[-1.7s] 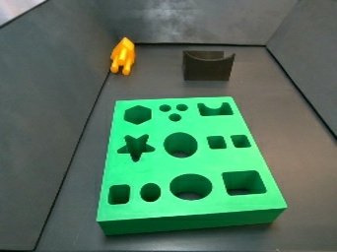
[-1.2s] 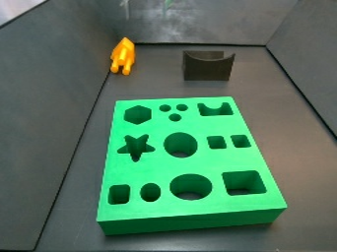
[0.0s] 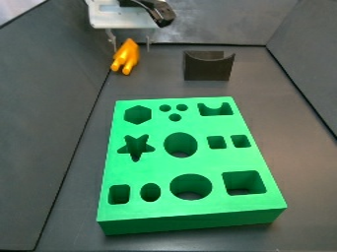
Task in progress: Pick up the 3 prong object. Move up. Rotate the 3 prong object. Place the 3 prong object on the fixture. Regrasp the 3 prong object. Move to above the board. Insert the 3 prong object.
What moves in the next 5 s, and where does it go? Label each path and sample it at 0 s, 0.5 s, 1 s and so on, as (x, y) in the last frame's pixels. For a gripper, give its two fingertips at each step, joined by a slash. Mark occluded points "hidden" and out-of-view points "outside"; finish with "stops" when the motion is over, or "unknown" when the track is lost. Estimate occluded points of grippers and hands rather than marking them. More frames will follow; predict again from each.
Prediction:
orange three-prong object: (126, 56) (130, 57) (134, 58) (137, 59) (137, 60) (137, 61) (136, 61) (133, 59) (134, 52) (140, 37) (145, 25)
gripper: (147, 52)/(120, 53) (157, 60)/(130, 60) (159, 61)/(134, 57) (158, 65)/(134, 59) (154, 67)/(130, 60) (152, 71)/(129, 63) (143, 68)/(133, 65) (143, 67)/(132, 64) (141, 59)/(130, 56) (151, 41)/(139, 38) (156, 34)/(145, 30)

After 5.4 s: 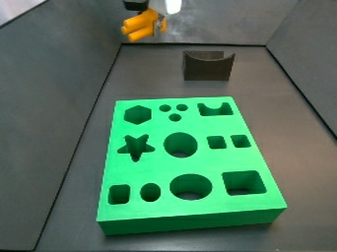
orange three-prong object: (144, 25) (143, 25) (144, 24) (145, 23) (147, 23) (148, 22) (148, 22) (147, 27) (147, 39) (148, 50) (148, 52)
gripper: (154, 35)/(147, 30) (152, 35)/(149, 29) (150, 35)/(151, 29) (148, 35)/(153, 30) (146, 35)/(155, 30) (145, 34)/(157, 31) (144, 33)/(157, 32) (143, 35)/(157, 35) (144, 49)/(156, 49) (144, 59)/(157, 60) (138, 62)/(165, 62)

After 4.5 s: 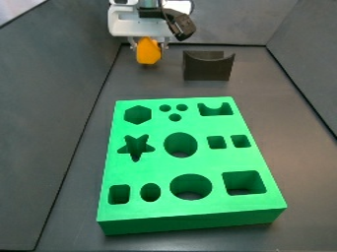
gripper: (144, 59)/(157, 60) (138, 62)/(165, 62) (137, 48)/(165, 47) (136, 35)/(165, 34) (136, 42)/(163, 36) (139, 44)/(160, 35) (143, 46)/(156, 34) (148, 47)/(151, 33) (154, 47)/(146, 33) (158, 46)/(142, 34) (162, 44)/(138, 36)

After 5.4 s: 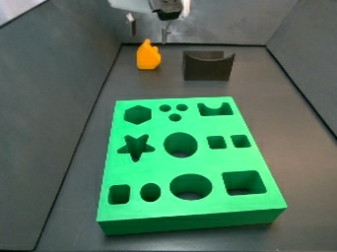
orange three-prong object: (148, 55) (148, 55) (148, 55) (148, 55) (148, 51) (148, 46) (148, 30) (147, 15) (146, 6) hidden hidden
gripper: (164, 42)/(136, 37) (165, 40)/(135, 39) (164, 49)/(135, 48) (164, 59)/(136, 58) (159, 66)/(143, 65) (157, 56)/(145, 55) (157, 41)/(144, 41) (157, 26)/(144, 26) (156, 7)/(142, 7) outside outside

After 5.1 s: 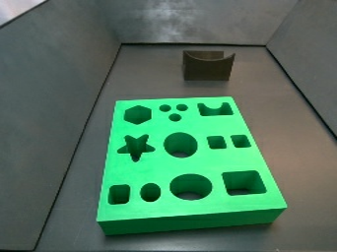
orange three-prong object: hidden hidden (203, 1) (212, 1) (211, 16) (211, 32) (210, 44) stops
gripper: outside outside (213, 6)/(196, 7) (224, 8)/(207, 8) (224, 7)/(207, 8) (219, 37)/(204, 37) (218, 60)/(204, 59) (218, 60)/(204, 60) (230, 49)/(198, 48) (236, 21)/(201, 21) (242, 2)/outside

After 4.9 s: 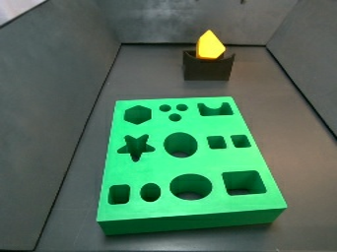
gripper: (243, 2)/(203, 0) (242, 2)/outside (240, 2)/outside outside outside outside outside (227, 18)/(193, 17) (223, 41)/(192, 41) (222, 56)/(191, 56) (216, 57)/(198, 57)

